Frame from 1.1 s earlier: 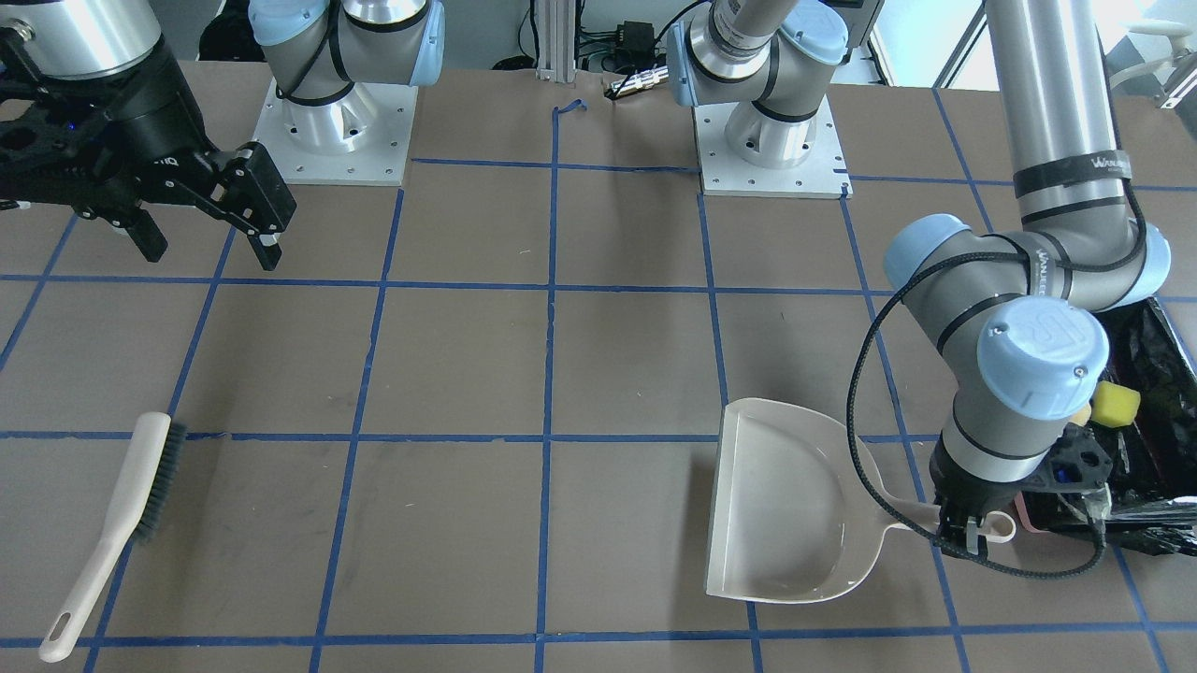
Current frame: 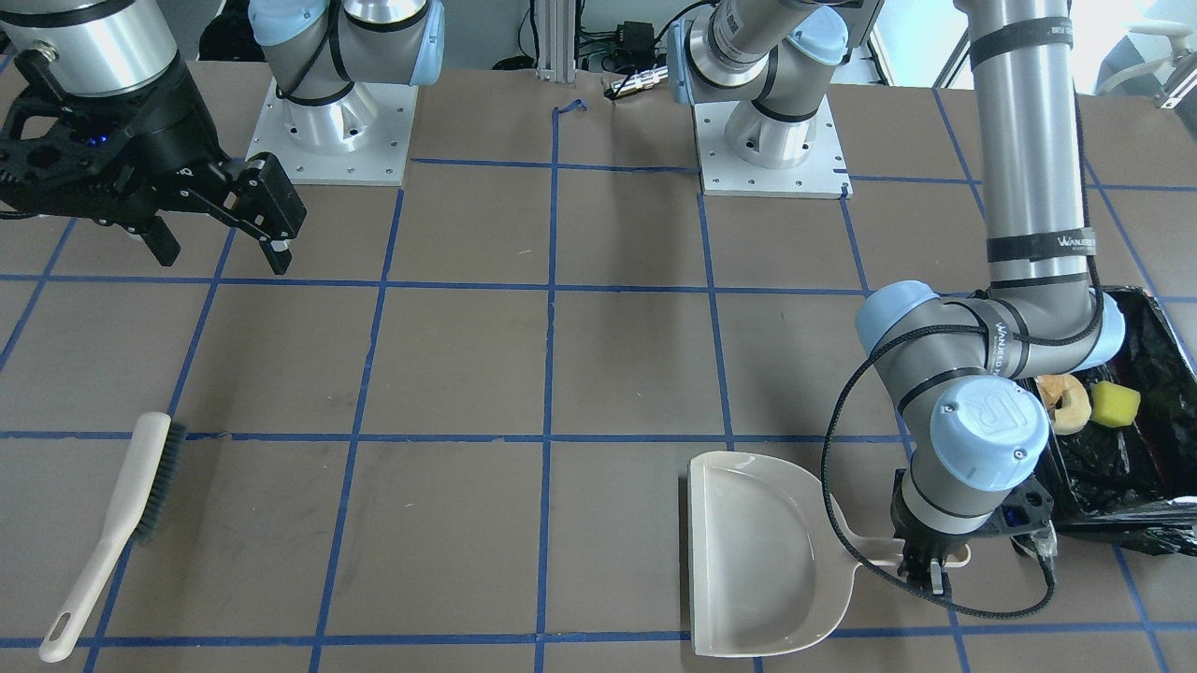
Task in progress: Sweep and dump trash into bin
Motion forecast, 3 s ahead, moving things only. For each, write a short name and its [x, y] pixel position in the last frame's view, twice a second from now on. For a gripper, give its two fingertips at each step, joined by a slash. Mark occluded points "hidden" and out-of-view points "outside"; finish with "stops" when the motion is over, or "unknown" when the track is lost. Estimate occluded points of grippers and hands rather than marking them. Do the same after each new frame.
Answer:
robot's left gripper: [901, 545]/[907, 571] [896, 545]/[902, 571] [893, 541]/[900, 567] [891, 511]/[905, 573] [937, 479]/[922, 552] [945, 429]/[892, 480] [918, 357]/[841, 384]

